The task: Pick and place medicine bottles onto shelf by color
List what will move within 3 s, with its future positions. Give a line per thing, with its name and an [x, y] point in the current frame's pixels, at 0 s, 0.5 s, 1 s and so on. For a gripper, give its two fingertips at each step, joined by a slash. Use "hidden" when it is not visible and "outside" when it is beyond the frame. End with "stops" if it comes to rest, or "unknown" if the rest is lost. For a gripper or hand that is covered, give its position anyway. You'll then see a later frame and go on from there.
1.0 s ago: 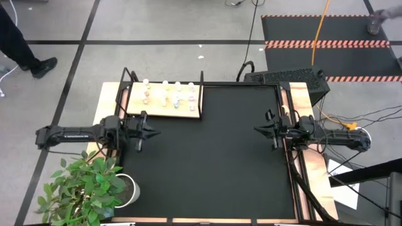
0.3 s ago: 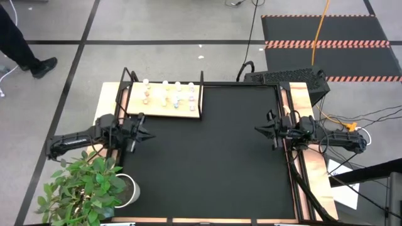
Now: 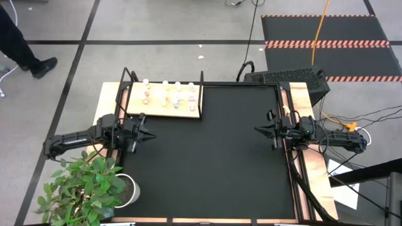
right gripper: [254, 128]/[254, 128] [254, 128]/[254, 128] [254, 128]/[254, 128] [284, 169]/[284, 169] [284, 169]/[284, 169] [267, 153]/[267, 153] [251, 138]/[251, 138]

